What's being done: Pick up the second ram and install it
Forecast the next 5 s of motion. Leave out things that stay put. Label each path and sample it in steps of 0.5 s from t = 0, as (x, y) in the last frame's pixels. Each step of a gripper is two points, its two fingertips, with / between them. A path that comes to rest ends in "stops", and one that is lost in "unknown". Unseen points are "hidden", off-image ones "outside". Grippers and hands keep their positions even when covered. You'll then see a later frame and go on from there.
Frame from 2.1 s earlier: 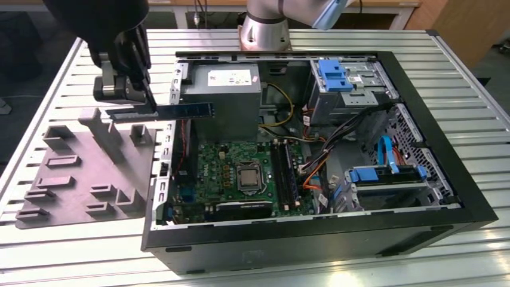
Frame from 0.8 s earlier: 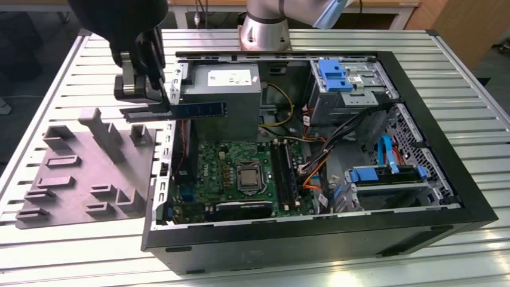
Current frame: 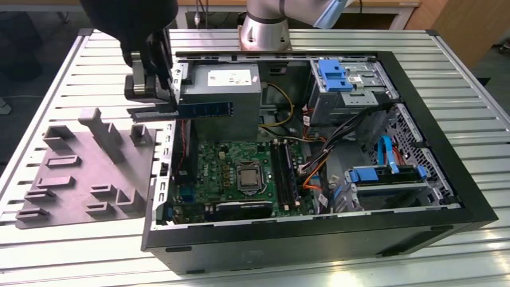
blue RAM stick: (181, 112) (184, 112) (188, 112) (190, 112) (193, 112) (196, 112) (197, 112) (199, 112) (201, 112) (204, 112) (206, 112)
gripper: (168, 113)/(168, 114) (172, 113)/(172, 114) (176, 113)/(176, 114) (178, 113)/(178, 114) (181, 113)/(181, 114) (183, 113)/(183, 114) (185, 113)/(185, 114) (187, 113)/(187, 114) (190, 113)/(190, 113) (192, 112)/(192, 113) (194, 112)/(194, 113)

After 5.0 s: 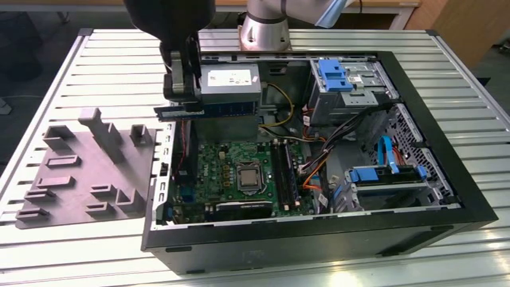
blue RAM stick: (206, 112) (208, 112) (210, 112) (213, 112) (215, 112) (218, 112) (222, 111) (224, 111) (226, 111) stops
gripper: (194, 112)/(194, 113) (197, 112)/(197, 113) (199, 112)/(199, 113) (201, 112)/(201, 113) (204, 112)/(204, 113) (207, 112)/(207, 113) (210, 112)/(210, 113) (213, 112)/(213, 113) (215, 112)/(215, 113) stops

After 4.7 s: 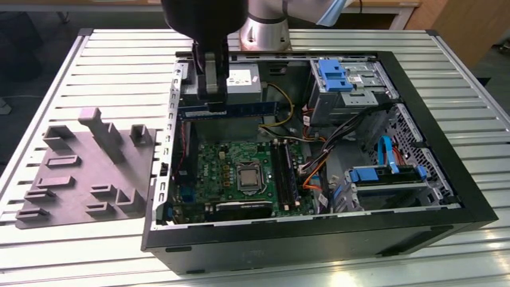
gripper: (217, 112)/(217, 113) (219, 112)/(219, 113) (220, 112)/(220, 113) (221, 112)/(221, 113) (222, 113)/(223, 113) (224, 113)/(224, 114) (224, 113)/(224, 114) stops

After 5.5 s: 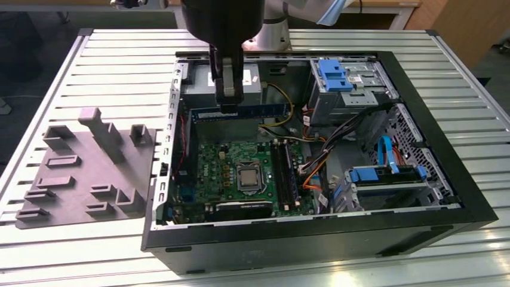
blue RAM stick: (240, 113) (242, 114) (243, 114) (245, 114) (247, 115) (249, 115) (250, 116) (252, 117) (253, 118) stops
gripper: (229, 114)/(229, 114) (231, 114)/(231, 115) (233, 114)/(233, 115) (236, 114)/(236, 115) (238, 115)/(238, 116) (239, 116)/(239, 116) (240, 116)/(240, 117) (242, 117)/(242, 118) (243, 119)/(243, 119) stops

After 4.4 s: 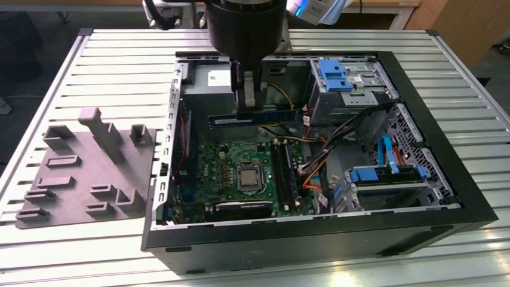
blue RAM stick: (253, 119) (255, 120) (256, 121) (257, 122) (258, 123) (259, 123) stops
gripper: (244, 120)/(244, 120) (246, 121)/(246, 121) (247, 122)/(247, 122) (248, 123)/(248, 123) (249, 124)/(249, 124) (250, 124)/(250, 125) stops

